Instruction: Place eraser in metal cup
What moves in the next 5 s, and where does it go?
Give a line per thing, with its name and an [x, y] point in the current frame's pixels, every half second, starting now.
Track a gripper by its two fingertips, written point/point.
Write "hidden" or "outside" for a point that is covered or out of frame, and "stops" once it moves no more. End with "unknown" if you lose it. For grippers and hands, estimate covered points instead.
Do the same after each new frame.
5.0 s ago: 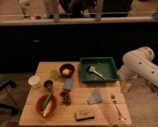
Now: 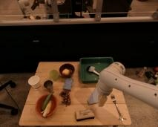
robot's right gripper: [100, 105]/[96, 86] [96, 106]/[92, 88] [92, 107]/[89, 89] [89, 108]/[87, 90] [87, 108]/[86, 92] [87, 111]/[85, 92] [87, 118]/[85, 98] [84, 120]/[82, 101] [85, 121]/[83, 102] [83, 118]/[82, 105] [83, 113]/[83, 109]

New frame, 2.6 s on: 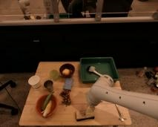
whiteboard eraser: [85, 115] [85, 115] [85, 115] [85, 114] [85, 114] [85, 114] [84, 112] [82, 110] [82, 111] stops
robot's right gripper: [87, 113]/[85, 94] [86, 118]/[84, 98] [84, 120]/[82, 101] [85, 122]/[83, 103] [83, 117]/[83, 106] [83, 113]/[83, 110] [82, 110]/[82, 108] [81, 109]/[81, 107] [82, 112]/[81, 103] [82, 118]/[80, 99] [82, 118]/[80, 99]

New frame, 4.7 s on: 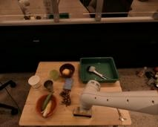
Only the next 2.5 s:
robot's right gripper: [82, 118]/[80, 99] [81, 118]/[80, 100] [82, 117]/[84, 101] [83, 111]/[84, 106] [83, 108]/[83, 107] [83, 108]/[83, 106]

